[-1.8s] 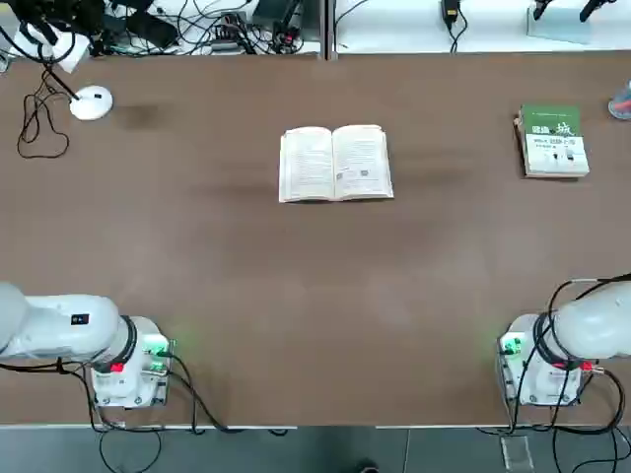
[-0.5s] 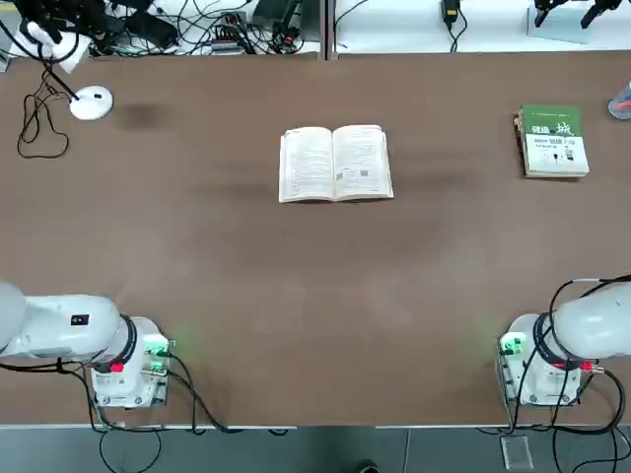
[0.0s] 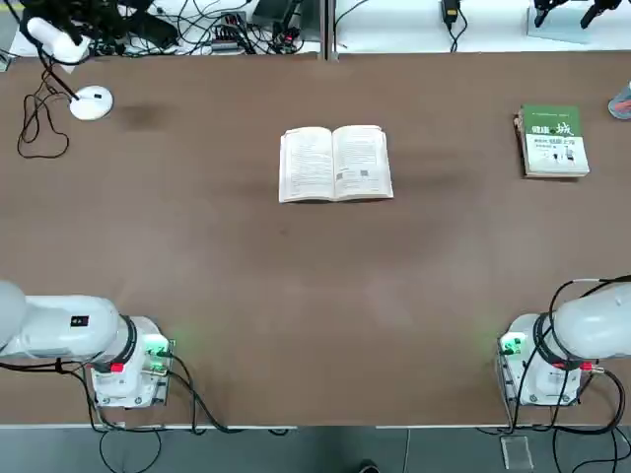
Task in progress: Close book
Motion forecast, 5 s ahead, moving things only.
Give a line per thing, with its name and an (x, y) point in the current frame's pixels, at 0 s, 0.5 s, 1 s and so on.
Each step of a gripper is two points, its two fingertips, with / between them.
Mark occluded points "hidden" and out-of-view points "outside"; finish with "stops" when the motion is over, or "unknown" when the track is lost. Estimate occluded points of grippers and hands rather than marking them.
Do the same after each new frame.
left gripper: (78, 42)/(122, 50) (114, 45)/(155, 59) (153, 52)/(187, 68) (181, 57)/(213, 74) (210, 62)/(239, 81) (240, 78)/(265, 98) (258, 86)/(281, 106) (274, 95)/(294, 113) (289, 103)/(306, 121) (299, 108)/(314, 124) (300, 108)/(314, 124)
right gripper: (537, 27)/(584, 28) (538, 28)/(585, 29) (540, 28)/(586, 30) (545, 30)/(580, 31) (549, 32)/(575, 33) (558, 33)/(569, 33) (559, 32)/(569, 33) (550, 36)/(556, 37) (514, 56)/(518, 58) (474, 82)/(477, 84) (446, 103)/(449, 105)

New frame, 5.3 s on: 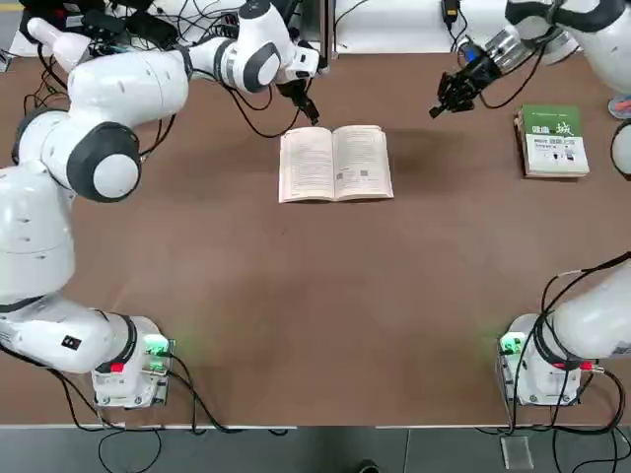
left gripper: (300, 108)/(314, 124) (300, 109)/(314, 125) (300, 112)/(314, 127) (301, 116)/(316, 129) (302, 118)/(317, 131) (303, 121)/(319, 134) stops
right gripper: (431, 114)/(434, 117) (410, 127)/(412, 130) (396, 135)/(398, 138) (391, 140)/(393, 143) (380, 148)/(382, 151) (378, 150)/(380, 153) (377, 152)/(379, 155) (376, 155)/(378, 157) (376, 156)/(378, 159) (376, 159)/(378, 162) (376, 162)/(378, 165)

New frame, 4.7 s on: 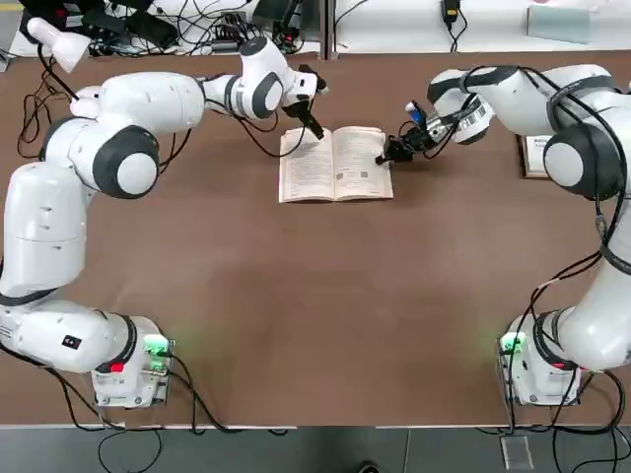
left gripper: (305, 126)/(321, 139) (304, 124)/(319, 136) (304, 124)/(319, 135) (304, 127)/(319, 136) (305, 129)/(319, 137) (306, 132)/(319, 138) (308, 135)/(320, 139) (311, 137)/(320, 140) (313, 137)/(319, 138) stops

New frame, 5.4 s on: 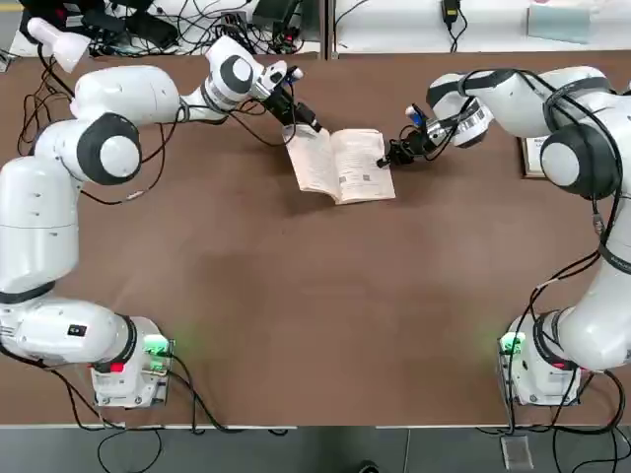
white paperback book: (341, 164) (343, 162) (345, 161) (347, 159) (345, 159) (346, 159) (349, 158) (352, 157) (355, 157) (361, 158) (362, 160)
left gripper: (317, 132)/(320, 130) (313, 130)/(318, 127) (309, 129)/(318, 124) (305, 130)/(321, 119) (303, 129)/(325, 117) (304, 128)/(329, 116) (311, 127)/(335, 116) (317, 129)/(341, 117) (322, 132)/(346, 120) (327, 133)/(351, 121) (321, 127)/(347, 118)

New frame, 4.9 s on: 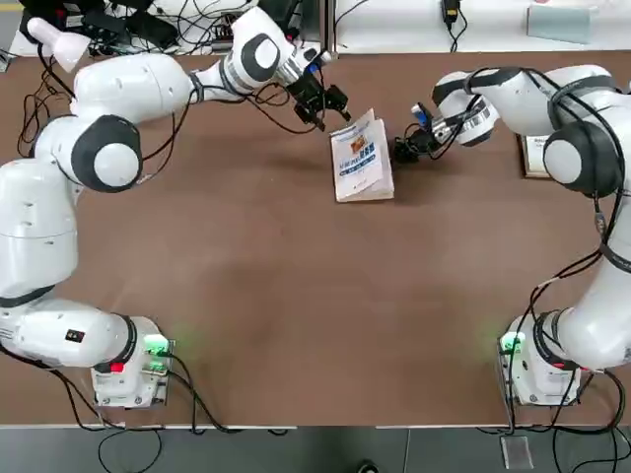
left gripper: (323, 130)/(349, 119) (313, 115)/(339, 111) (302, 100)/(329, 103) (290, 86)/(319, 95) (268, 68)/(298, 79) (236, 47)/(270, 61) (203, 32)/(241, 45) (176, 28)/(216, 37) (149, 31)/(191, 41) (130, 33)/(173, 41) (121, 36)/(166, 44)
right gripper: (382, 161)/(384, 164) (390, 152)/(392, 155) (399, 144)/(401, 147) (415, 137)/(417, 140) (429, 131)/(431, 134) (449, 123)/(452, 126) (468, 113)/(476, 115) (481, 102)/(499, 100) (493, 89)/(519, 82) (502, 69)/(535, 63) (525, 51)/(562, 48)

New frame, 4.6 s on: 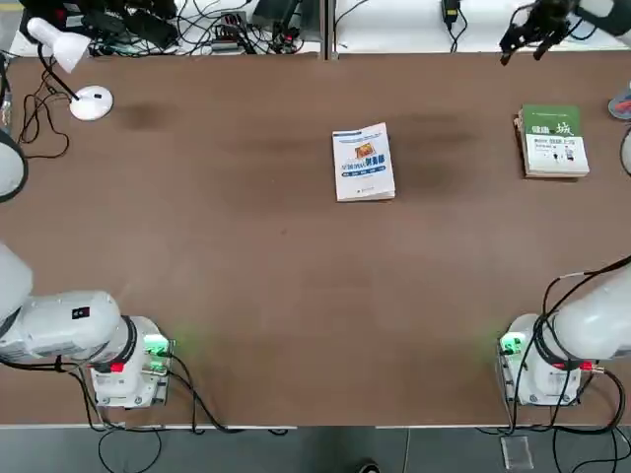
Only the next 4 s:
left gripper: (126, 33)/(170, 41) (120, 37)/(165, 45) (110, 40)/(156, 45) (100, 40)/(145, 44) (89, 36)/(134, 40) (78, 32)/(123, 36) (69, 29)/(114, 33) (64, 28)/(109, 32) (61, 28)/(107, 32)
right gripper: (504, 64)/(537, 59) (530, 48)/(568, 45) (538, 31)/(579, 31) (539, 22)/(584, 22) (539, 21)/(585, 22) (539, 21)/(585, 21) (542, 20)/(588, 20) (548, 19)/(595, 19) (552, 18)/(599, 19)

